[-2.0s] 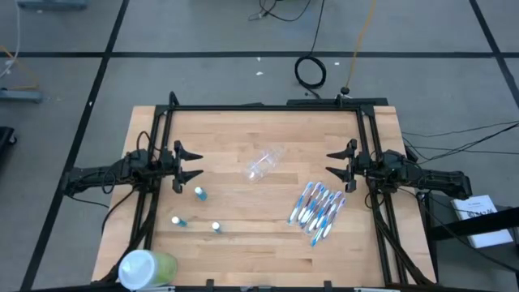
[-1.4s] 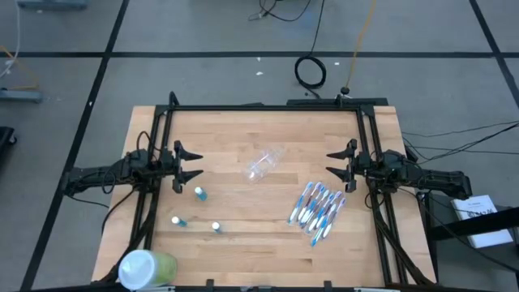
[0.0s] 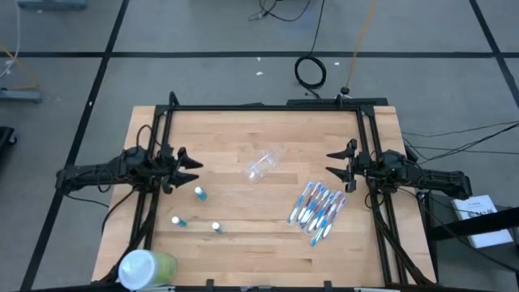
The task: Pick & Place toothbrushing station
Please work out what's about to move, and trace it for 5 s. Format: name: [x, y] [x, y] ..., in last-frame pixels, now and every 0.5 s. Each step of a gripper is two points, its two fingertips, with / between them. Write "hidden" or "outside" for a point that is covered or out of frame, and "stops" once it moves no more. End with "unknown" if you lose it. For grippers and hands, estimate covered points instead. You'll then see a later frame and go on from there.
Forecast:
small teal bottle with white cap: [200, 194] [200, 194] [200, 194] [200, 194] hidden [200, 194] [200, 194] [200, 194] [200, 194] hidden [234, 157]
robot's left gripper: [204, 165]/[199, 176] [195, 167]/[201, 176] [195, 182]/[203, 190] [195, 183]/[203, 192] [196, 184]/[201, 196] [198, 183]/[202, 196] [198, 185]/[202, 198] [199, 185]/[202, 197] [200, 189]/[201, 194] [206, 184]/[207, 189] [226, 155]/[227, 161]

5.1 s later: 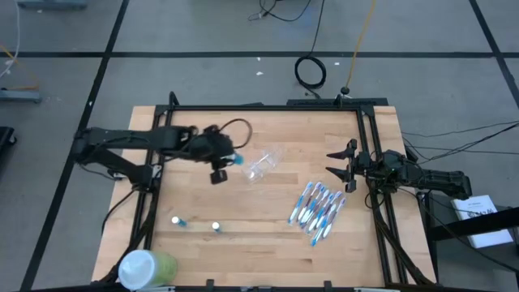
small teal bottle with white cap: [234, 157] [257, 156] [261, 150] [264, 154] [264, 156] [264, 157] stops
robot's left gripper: [233, 153]/[234, 158] [260, 148]/[259, 153] [261, 145]/[260, 150] [260, 152]/[260, 157] [261, 153]/[260, 158] [262, 154]/[261, 159] [262, 152]/[261, 159] [262, 151]/[261, 161] [259, 139]/[258, 150] [231, 150]/[233, 162] [214, 187]/[219, 198]

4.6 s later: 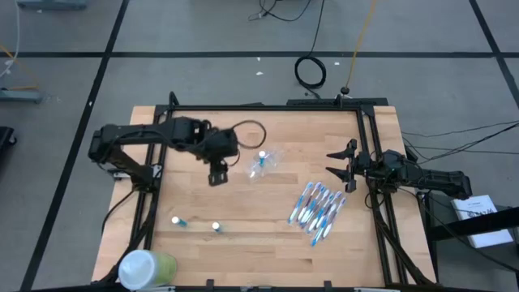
robot's left gripper: [226, 157]/[229, 169] [207, 191]/[213, 202] [183, 218]/[192, 223] [167, 219]/[180, 223] [168, 212]/[180, 216] [170, 217]/[182, 221] [172, 218]/[182, 221] [172, 220]/[180, 222] [173, 218]/[179, 220] [175, 217]/[180, 219] [183, 207]/[188, 209]

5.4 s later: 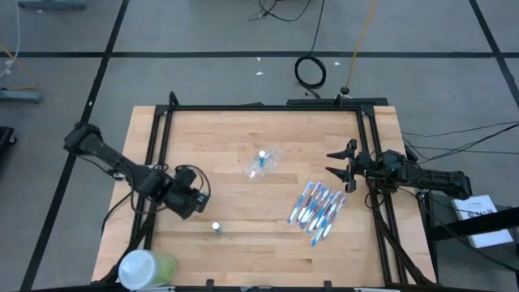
small teal bottle with white cap: hidden [238, 173] [255, 153] [267, 144] hidden hidden hidden hidden hidden hidden hidden
robot's left gripper: [196, 192]/[200, 194] [230, 170]/[233, 174] [246, 146]/[248, 150] [261, 138]/[264, 142] [264, 141]/[267, 145] [264, 145]/[266, 149] [264, 149]/[266, 154] stops

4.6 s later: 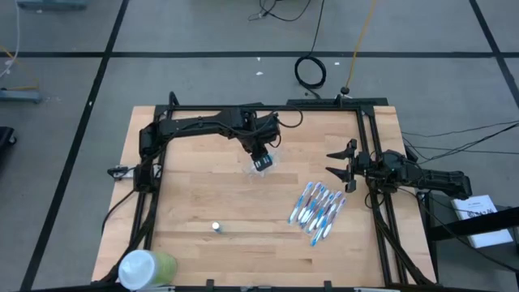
robot's left gripper: [261, 150]/[263, 154] [261, 149]/[263, 153] [262, 154]/[264, 158] [265, 156]/[267, 160] [267, 158]/[269, 162] [268, 158]/[270, 162] [268, 156]/[270, 160] [270, 158]/[273, 163] [271, 157]/[274, 162] [273, 155]/[275, 160] [273, 148]/[275, 155]

